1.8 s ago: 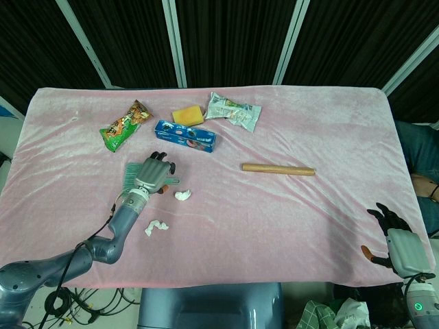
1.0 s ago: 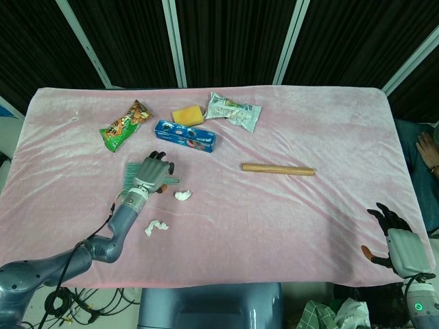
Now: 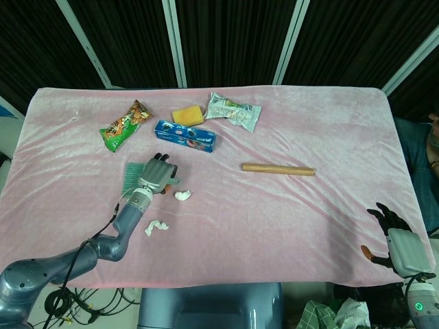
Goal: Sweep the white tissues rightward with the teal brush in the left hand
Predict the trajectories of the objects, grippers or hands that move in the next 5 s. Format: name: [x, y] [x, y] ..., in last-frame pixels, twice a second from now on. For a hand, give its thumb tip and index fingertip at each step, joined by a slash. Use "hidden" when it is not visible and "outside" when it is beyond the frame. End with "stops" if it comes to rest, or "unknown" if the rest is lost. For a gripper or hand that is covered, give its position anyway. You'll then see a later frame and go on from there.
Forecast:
teal brush: [147, 180] [146, 177] [143, 178] [138, 191] [144, 211] [145, 222] [155, 220] [164, 216] [188, 198] [199, 181] [179, 189]
long twisted white tissue: [156, 227] [156, 227] [156, 227] [156, 227] [156, 227] [156, 227] [157, 227] hidden [184, 219] stops
small crumpled white tissue: [182, 195] [182, 195] [182, 195] [182, 195] [182, 195] [182, 195] [182, 195] [182, 195] [187, 190] stops
left robot hand: [169, 185]/[172, 178] [168, 182]/[171, 174] [166, 181]/[167, 173] [157, 190]/[158, 180] [154, 212]/[154, 202] [158, 223]/[158, 213] [169, 217]/[167, 208] [178, 210]/[173, 205] [195, 187]/[188, 185] [202, 169]/[195, 168] [187, 177]/[180, 174]

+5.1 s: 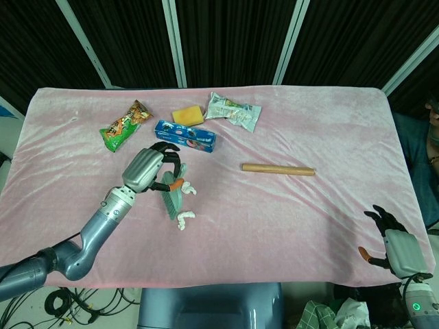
teal brush: [174, 191] [167, 211] [168, 224] [181, 225] [197, 215] [217, 202] [217, 181] [196, 170] [173, 179] [193, 188] [225, 187]
long twisted white tissue: [184, 219] [184, 219] [184, 219] hidden hidden [202, 203] [206, 201] [208, 199] [207, 199] [208, 199] [211, 198]
left robot hand: [183, 180]/[176, 176] [181, 201]/[176, 197] [185, 216]/[181, 211] [200, 217]/[195, 213] [216, 205]/[210, 202] [235, 191]/[229, 187] [228, 169]/[220, 165] [205, 158]/[197, 155] [188, 168]/[180, 165] [209, 178]/[203, 174] [238, 176]/[230, 173]

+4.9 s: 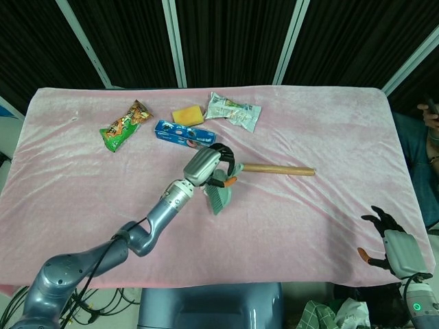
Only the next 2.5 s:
teal brush: [222, 189] [239, 178] [193, 170] [168, 184] [150, 197] [159, 199]
left robot hand: [237, 178]/[229, 175] [243, 167]/[234, 164] [202, 160]/[193, 158] [181, 176]/[173, 172] [165, 189]/[162, 183] [167, 195]/[180, 178]

